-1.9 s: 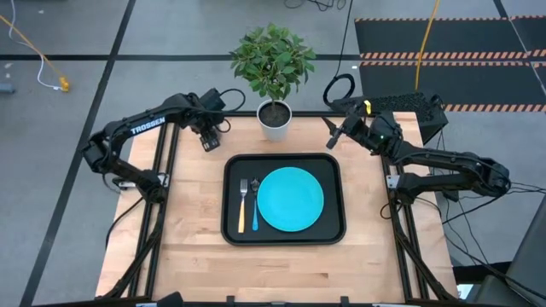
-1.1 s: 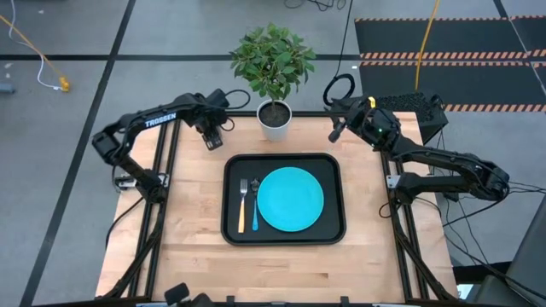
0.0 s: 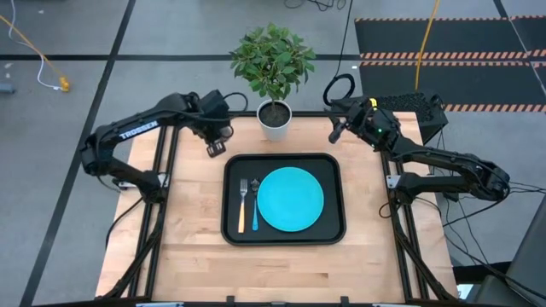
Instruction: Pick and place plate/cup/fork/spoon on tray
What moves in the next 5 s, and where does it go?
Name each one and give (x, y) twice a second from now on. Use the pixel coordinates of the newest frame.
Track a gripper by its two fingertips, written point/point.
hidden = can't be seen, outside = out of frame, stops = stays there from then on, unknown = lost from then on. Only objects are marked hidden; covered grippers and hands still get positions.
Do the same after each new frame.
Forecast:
clear plastic cup: (222, 133) (252, 144) (280, 154) (301, 159) (321, 163) stops
robot's left gripper: (219, 136)/(219, 137) (244, 150)/(244, 151) (276, 156)/(276, 157) (301, 160)/(301, 161) (316, 167)/(315, 168) (316, 162)/(316, 162) (318, 164)/(318, 164) (317, 165)/(317, 166) (315, 167)/(315, 168) (315, 164)/(314, 168) (318, 161)/(316, 167)
robot's right gripper: (325, 108)/(332, 100) (318, 123)/(322, 116) (328, 137)/(332, 131) (339, 139)/(344, 134) (356, 121)/(364, 118) (360, 117)/(368, 113) (360, 115)/(368, 111) (355, 120)/(362, 116) (352, 127)/(359, 122) stops

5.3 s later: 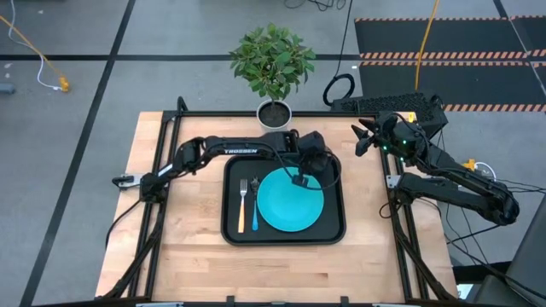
robot's left gripper: (319, 162)/(317, 168) (323, 167)/(321, 173) (322, 159)/(320, 165) (289, 152)/(288, 159) (251, 169)/(251, 175) (243, 177)/(245, 183) (246, 174)/(248, 180) (252, 182)/(255, 187) (249, 186)/(254, 190) (241, 180)/(246, 182) (243, 193)/(249, 195)
robot's right gripper: (352, 125)/(359, 120) (352, 125)/(359, 120) (352, 125)/(359, 120) (352, 126)/(359, 121) (353, 128)/(359, 123) (350, 124)/(357, 119) (335, 122)/(340, 114) (325, 119)/(330, 110) (328, 113)/(333, 105) (327, 117)/(332, 111) (327, 116)/(332, 110)

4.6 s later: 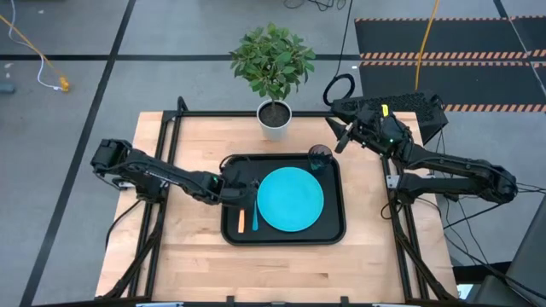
robot's left gripper: (241, 183)/(246, 185) (244, 196)/(249, 198) (239, 194)/(244, 197) (241, 197)/(247, 199) (240, 198)/(245, 201) (236, 197)/(242, 200) stops

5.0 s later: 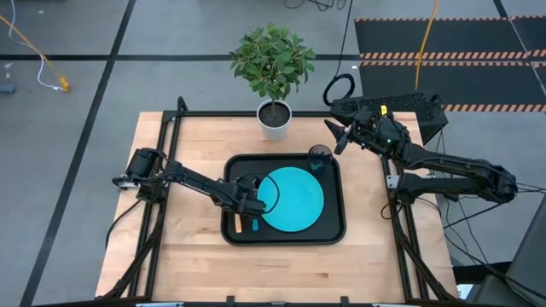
robot's left gripper: (234, 196)/(238, 200) (234, 195)/(238, 199) (231, 191)/(235, 196) (232, 198)/(237, 202) (237, 215)/(242, 219) (228, 219)/(233, 223) (236, 223)/(241, 227) (232, 225)/(237, 229) (230, 225)/(235, 229) (232, 222)/(238, 225) (235, 211)/(240, 214)

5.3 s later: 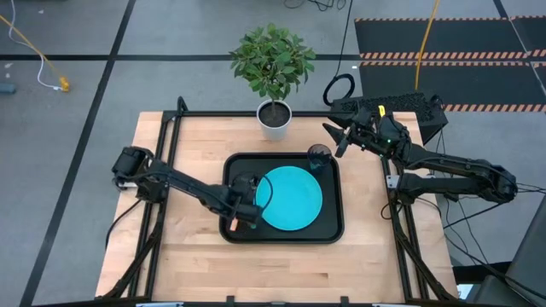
robot's left gripper: (242, 202)/(248, 204) (245, 188)/(251, 190) (246, 187)/(252, 189) (247, 184)/(253, 186) (248, 173)/(255, 175) (245, 186)/(251, 189) (241, 193)/(247, 196) (237, 192)/(246, 196) (234, 197)/(246, 202) (238, 200)/(244, 202) (239, 200)/(243, 202)
robot's right gripper: (324, 123)/(329, 116) (327, 116)/(332, 109) (332, 115)/(338, 107) (332, 113)/(338, 104) (324, 123)/(328, 114) (323, 128)/(327, 119) (324, 127)/(327, 119) (324, 126)/(327, 117) stops

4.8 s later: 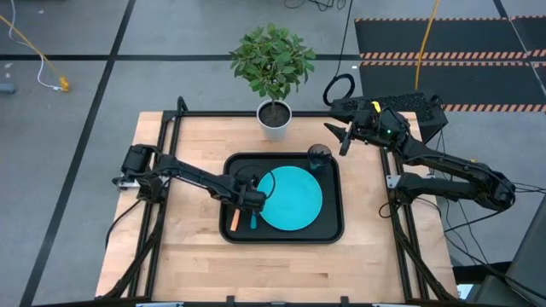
robot's left gripper: (239, 201)/(243, 203) (236, 202)/(240, 203) (236, 203)/(237, 203) (234, 203)/(236, 203) (234, 199)/(236, 199) (234, 199)/(236, 199) (233, 198)/(237, 199) (232, 199)/(238, 199) (249, 199)/(255, 200) (254, 207)/(260, 209) (273, 211)/(277, 215)

